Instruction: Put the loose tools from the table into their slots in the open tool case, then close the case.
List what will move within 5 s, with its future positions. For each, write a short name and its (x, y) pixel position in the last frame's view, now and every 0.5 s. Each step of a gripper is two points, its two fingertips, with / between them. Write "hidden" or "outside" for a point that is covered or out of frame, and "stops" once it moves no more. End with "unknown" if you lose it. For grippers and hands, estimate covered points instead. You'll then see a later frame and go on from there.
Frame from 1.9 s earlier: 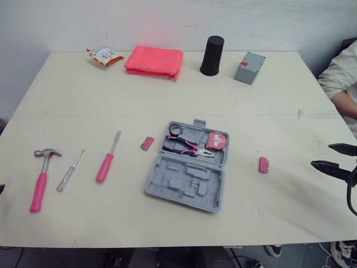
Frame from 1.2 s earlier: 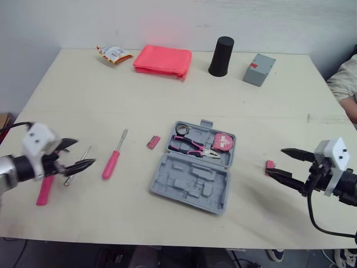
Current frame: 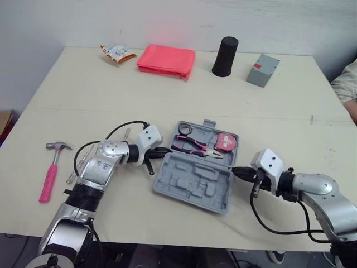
grey tool case: (197, 166) (200, 172) (200, 172) (198, 172) (198, 172) (199, 172) (201, 173) (202, 173) (204, 173) (205, 173) (207, 173)
clear tester screwdriver: (80, 166) (79, 166) (79, 166) (76, 168) (75, 169) (77, 167) (111, 152) (146, 152) (177, 163) (196, 169) (197, 171)
pink-handled hammer: (52, 170) (51, 172) (51, 172) (48, 174) (47, 175) (48, 173) (47, 173) (49, 171) (53, 168) (55, 167) (57, 165)
pink bit holder: hidden hidden (271, 169) (269, 168) (269, 168) (271, 169) (273, 170) (275, 170) (277, 171) (279, 171) (281, 172)
left gripper: (171, 150)/(172, 152) (169, 163)/(171, 164) (58, 194)/(59, 195) (20, 198)/(22, 200) (41, 188)/(44, 190) (66, 180)/(71, 182) (99, 160)/(101, 164) (130, 154)/(131, 159) (160, 159)/(161, 165) (179, 163)/(179, 168) (181, 165)/(180, 170)
right gripper: (232, 169)/(231, 170) (231, 167)/(231, 169) (301, 153)/(288, 167) (307, 134)/(293, 154) (264, 123)/(258, 148) (215, 118)/(219, 152) (219, 129)/(224, 162) (230, 140)/(232, 172) (235, 150)/(235, 181) (238, 155)/(237, 184) (239, 155)/(237, 184)

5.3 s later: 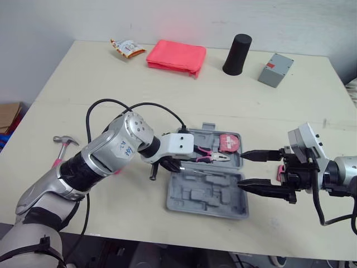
grey tool case: (208, 173) (211, 172) (214, 170) (214, 169) (214, 168) (215, 169) (215, 168) (215, 167) (215, 168) (215, 168) (212, 167)
clear tester screwdriver: (197, 171) (202, 170) (206, 169) (208, 168) (209, 167) (208, 168) (209, 168) (208, 167) (208, 168) (209, 168) (205, 168)
left gripper: (181, 166)/(181, 171) (185, 165)/(184, 170) (189, 164)/(188, 169) (191, 163)/(190, 168) (194, 162)/(192, 167) (191, 164)/(190, 170) (195, 158)/(194, 167) (196, 158)/(195, 164) (197, 161)/(195, 164) (199, 164)/(198, 167) (172, 137)/(175, 142)
right gripper: (240, 156)/(237, 184) (241, 156)/(238, 185) (242, 156)/(239, 185) (241, 156)/(238, 185) (240, 156)/(237, 184) (240, 156)/(237, 184) (240, 157)/(236, 185) (240, 155)/(236, 182) (241, 155)/(237, 182) (241, 157)/(237, 184) (238, 146)/(234, 173)

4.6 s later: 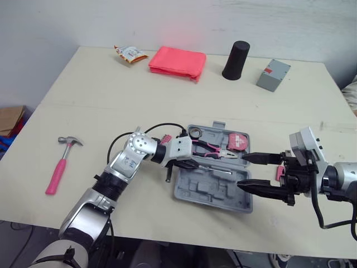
grey tool case: (215, 168) (211, 167) (216, 169) (206, 167) (207, 168) (208, 168) (208, 168) (209, 169) (211, 168) stops
clear tester screwdriver: (209, 169) (204, 167) (208, 169) (198, 168) (199, 168) (200, 168) (200, 169) (201, 169) (204, 169) stops
pink-handled hammer: (62, 164) (56, 169) (61, 165) (48, 175) (49, 174) (51, 172) (73, 166) (126, 151) (182, 154) (205, 174) (212, 179)
pink bit holder: (165, 141) (160, 141) (165, 141) (154, 143) (155, 143) (156, 143) (157, 142) (157, 142) (160, 141) (161, 140) (163, 140)
pink bit holder: (281, 174) (276, 171) (282, 174) (271, 169) (272, 169) (273, 170) (273, 170) hidden (278, 173) stops
left gripper: (199, 165)/(198, 167) (165, 130)/(170, 136) (30, 204)/(32, 206) outside outside outside (59, 177)/(81, 178) (112, 158)/(123, 164) (165, 153)/(167, 163) (187, 169)/(187, 178) (197, 174)/(196, 182)
right gripper: (242, 157)/(237, 184) (238, 143)/(233, 170) (265, 136)/(260, 156) (340, 154)/(325, 168) (289, 146)/(283, 168) (237, 137)/(240, 169) (210, 133)/(216, 169) (219, 137)/(222, 170) (240, 154)/(238, 183) (259, 169)/(253, 198) (263, 170)/(254, 198)

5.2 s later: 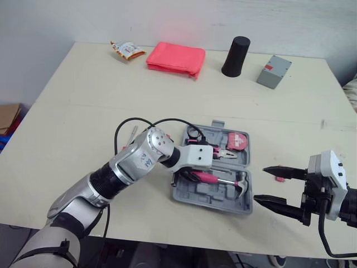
pink bit holder: (163, 140) hidden (163, 140) (164, 141) (165, 142) (164, 142) (163, 142) (162, 142) (157, 143) (159, 143) (163, 149)
pink bit holder: (281, 174) (281, 174) (280, 173) (280, 174) (281, 175) (280, 174) (278, 173) (278, 173) (273, 170) hidden hidden
left gripper: (200, 174)/(200, 182) (205, 158)/(208, 179) (214, 164)/(214, 167) (215, 175)/(215, 179) (199, 175)/(200, 179) (156, 166)/(165, 173) (113, 158)/(129, 167) (46, 157)/(72, 165) (78, 140)/(101, 151) (134, 139)/(153, 151) (151, 145)/(165, 156)
right gripper: (263, 169)/(253, 198) (258, 168)/(249, 196) (257, 169)/(248, 196) (257, 168)/(248, 196) (266, 166)/(255, 192) (287, 165)/(273, 187) (309, 164)/(291, 182) (345, 169)/(326, 184) (306, 150)/(288, 168) (233, 140)/(222, 168) (221, 144)/(213, 174)

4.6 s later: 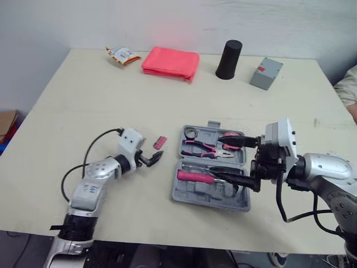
pink bit holder: (160, 143) (164, 150) (169, 158) (173, 165) (184, 182) (192, 185) stops
left gripper: (145, 140)/(163, 151) (153, 146)/(165, 157) (161, 153)/(167, 164) (168, 160)/(168, 170) (179, 179)/(180, 186) (187, 183)/(187, 189) (188, 168)/(188, 188) (191, 167)/(190, 182) (194, 178)/(194, 183) (195, 184)/(195, 187) (156, 181)/(161, 186)
right gripper: (218, 139)/(209, 169) (221, 146)/(214, 175) (225, 152)/(219, 181) (229, 159)/(224, 188) (231, 168)/(226, 198) (231, 169)/(225, 197) (230, 169)/(223, 197) (229, 166)/(222, 194) (230, 167)/(223, 195) (231, 166)/(223, 194) (258, 168)/(247, 193)

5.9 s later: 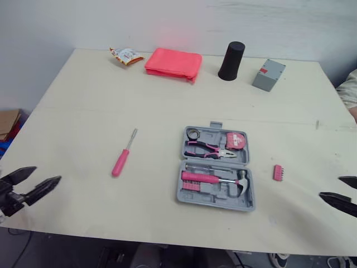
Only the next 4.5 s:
grey tool case: (216, 168) (213, 168) (212, 167) (211, 167) stops
clear tester screwdriver: (208, 169) (205, 168) (204, 168) (203, 167) stops
pink-handled hammer: (215, 180) (213, 179) (211, 178) (210, 178) stops
pink bit holder: (278, 173) (276, 171) (274, 170) (273, 170) (272, 169) (255, 174) (232, 181) (215, 186) stops
left gripper: (37, 167)/(61, 177) (107, 139)/(122, 158) (142, 134)/(151, 160) (169, 136)/(173, 167) (195, 138)/(194, 174) (193, 147)/(191, 183) (183, 157)/(182, 192) (176, 166)/(175, 200) (177, 167)/(176, 202) (180, 166)/(178, 202)
right gripper: (338, 178)/(319, 194) (303, 171)/(279, 181) (291, 170)/(270, 176) (285, 171)/(269, 174) (279, 172)/(267, 172) (259, 175)/(252, 178) (237, 178)/(233, 185) (219, 180)/(218, 190) (218, 178)/(217, 190) (218, 171)/(219, 192)

